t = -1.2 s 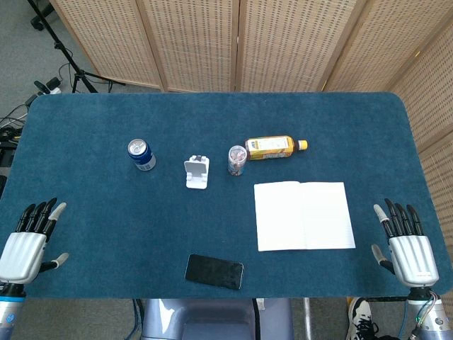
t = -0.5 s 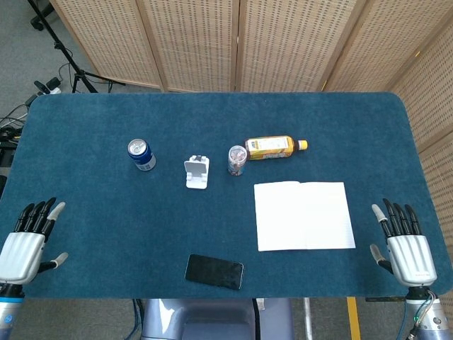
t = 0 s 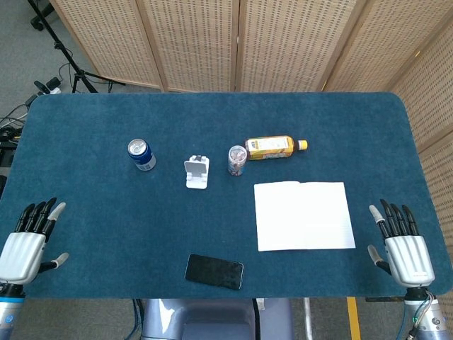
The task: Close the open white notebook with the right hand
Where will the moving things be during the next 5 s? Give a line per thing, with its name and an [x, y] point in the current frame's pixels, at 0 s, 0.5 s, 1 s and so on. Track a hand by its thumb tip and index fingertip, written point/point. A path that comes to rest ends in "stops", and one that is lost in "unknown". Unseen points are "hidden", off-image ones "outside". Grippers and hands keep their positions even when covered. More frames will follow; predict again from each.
right robot hand: [369, 246]/[370, 206] [338, 246]/[337, 206] [322, 247]/[322, 206] [312, 253]/[313, 213] [305, 256]/[305, 216] [297, 255]/[295, 216] [290, 255]/[288, 215] [286, 256]/[286, 214] [284, 254]/[284, 212] [284, 250]/[284, 209] [284, 250]/[285, 209]

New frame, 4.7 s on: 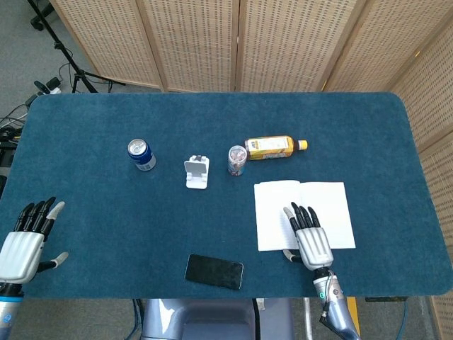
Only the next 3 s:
white notebook with yellow spine: [304, 216] [304, 216] [304, 215] [309, 206] [316, 203] [323, 203] [328, 206]
right robot hand: [284, 249]/[285, 208] [285, 250]/[286, 209] [285, 249]/[288, 208] [292, 237]/[294, 203] [297, 232]/[302, 198] [307, 229]/[314, 193] [323, 223]/[333, 184]

